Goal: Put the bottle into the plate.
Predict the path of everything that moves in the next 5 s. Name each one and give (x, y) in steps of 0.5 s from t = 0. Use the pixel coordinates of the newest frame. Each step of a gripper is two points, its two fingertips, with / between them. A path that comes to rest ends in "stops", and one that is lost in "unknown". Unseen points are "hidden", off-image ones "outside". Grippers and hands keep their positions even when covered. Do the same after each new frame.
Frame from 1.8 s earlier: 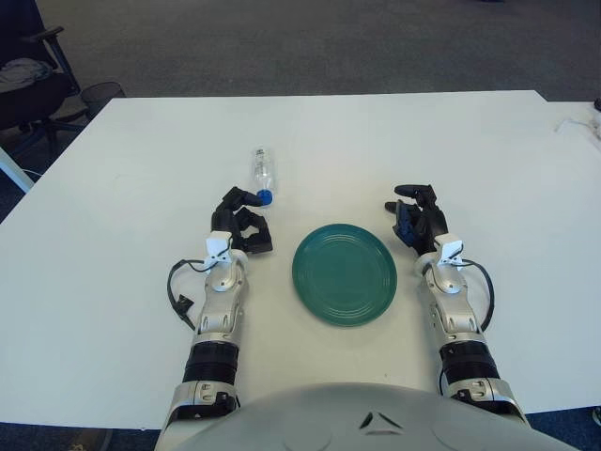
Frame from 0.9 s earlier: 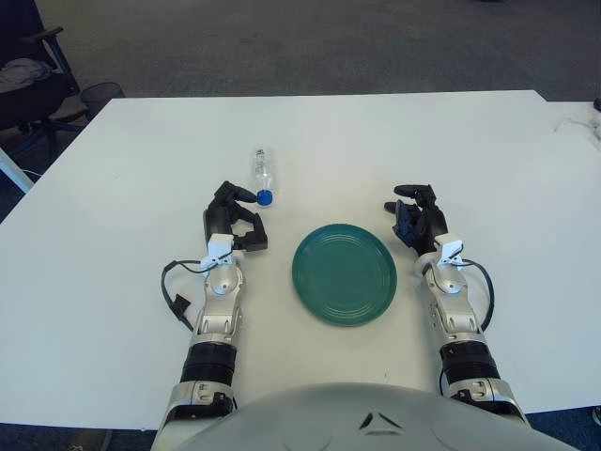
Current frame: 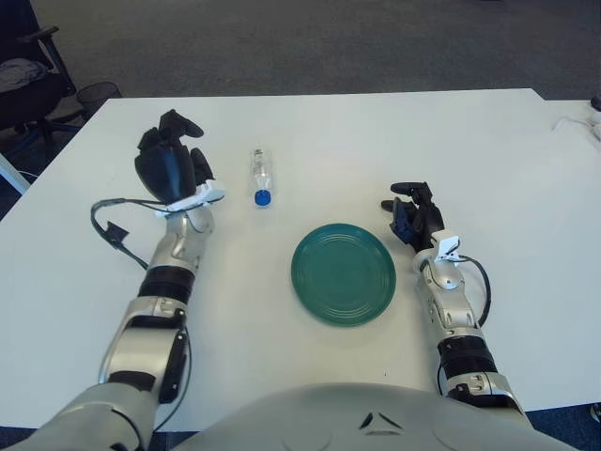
left gripper: (195, 148)/(203, 133) (185, 134)/(203, 115) (212, 150)/(233, 137) (235, 161)/(259, 151) (247, 156)/(269, 138) (258, 150)/(279, 124) (266, 146)/(285, 114) (260, 150)/(278, 120) (249, 155)/(272, 127) (236, 162)/(266, 134) (232, 166)/(266, 139)

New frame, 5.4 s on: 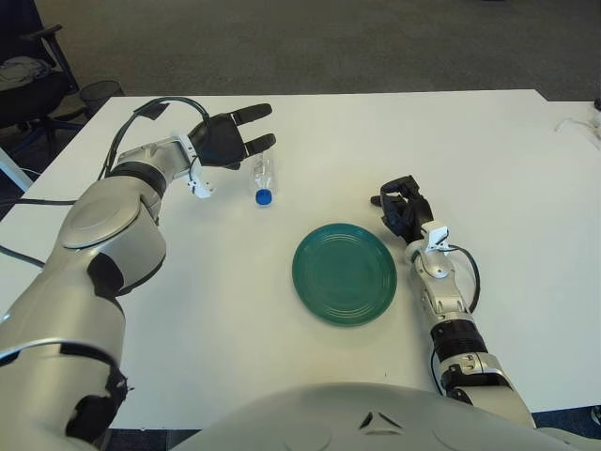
clear plastic bottle with blue cap: (263, 175) (263, 175) (263, 175) (263, 175) (263, 175) (259, 174) (239, 172) (229, 170) stops
left gripper: (239, 167)/(275, 139) (248, 168)/(284, 139) (254, 168)/(289, 140) (255, 172)/(292, 144) (250, 179)/(291, 152) (243, 188)/(285, 163) (239, 198)/(280, 173) (243, 204)/(281, 178) (252, 203)/(287, 176) stops

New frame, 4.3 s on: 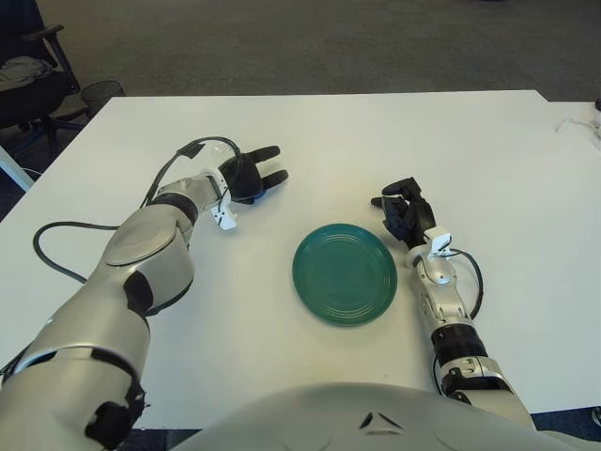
clear plastic bottle with blue cap: (231, 169) (231, 169) (231, 169) (237, 170) (221, 182) (219, 184) (220, 184) (220, 184) (234, 183) (249, 182) (270, 177)
left gripper: (254, 202)/(287, 174) (252, 202)/(285, 173) (251, 202)/(283, 173) (266, 198)/(285, 174) (265, 193)/(284, 176) (266, 191)/(283, 178) (267, 190)/(282, 181) (268, 190)/(281, 183) (281, 186)/(294, 178) (294, 181)/(308, 172) (311, 167)/(324, 156)

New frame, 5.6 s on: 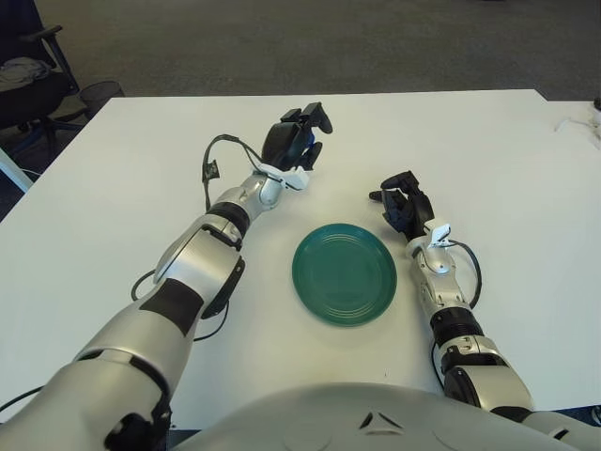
clear plastic bottle with blue cap: (285, 163) (281, 163) (277, 164) (280, 160) (297, 157) (309, 162) (315, 168) stops
left gripper: (320, 143)/(331, 132) (314, 144)/(324, 133) (310, 146)/(320, 136) (307, 140)/(316, 129) (299, 130)/(306, 115) (299, 130)/(304, 115) (299, 130)/(304, 114) (298, 130)/(303, 115) (296, 136)/(304, 120) (304, 151)/(306, 124) (311, 171)/(312, 122)

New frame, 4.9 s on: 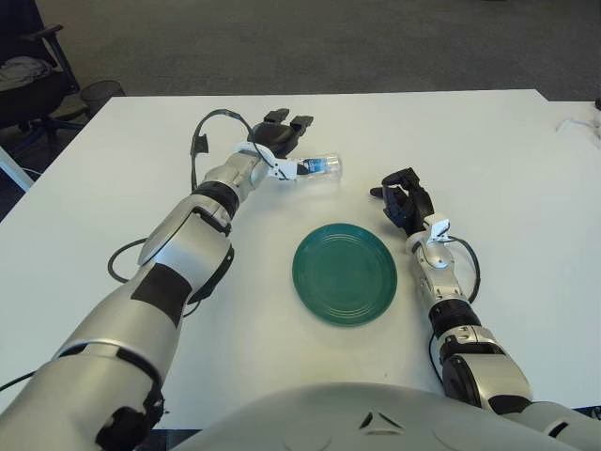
clear plastic bottle with blue cap: (312, 168) (312, 168) (312, 168) (312, 168) (312, 168) (312, 169) (312, 172) (312, 172) (314, 173) (320, 176) (324, 179)
left gripper: (309, 171)/(311, 123) (318, 169)/(317, 119) (331, 163)/(327, 119) (343, 158)/(337, 119) (335, 171)/(333, 135) (326, 183)/(327, 148) (313, 185)/(316, 151) (309, 185)/(311, 151) (312, 192)/(314, 156) (317, 196)/(320, 158) (321, 199)/(324, 161)

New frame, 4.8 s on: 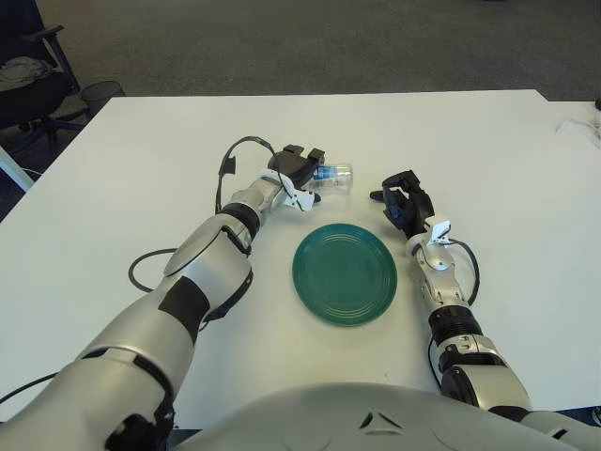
clear plastic bottle with blue cap: (323, 178) (326, 181) (327, 185) (325, 187) (322, 187) (319, 187) (316, 172) (313, 154) (311, 137) (309, 113) (326, 108)
left gripper: (320, 198)/(323, 160) (322, 199)/(326, 163) (316, 198)/(327, 166) (306, 194)/(326, 168) (301, 192)/(323, 168) (297, 192)/(317, 170) (299, 185)/(313, 161) (300, 177)/(310, 151) (302, 168)/(306, 139) (300, 147)/(303, 113) (309, 138)/(317, 94)

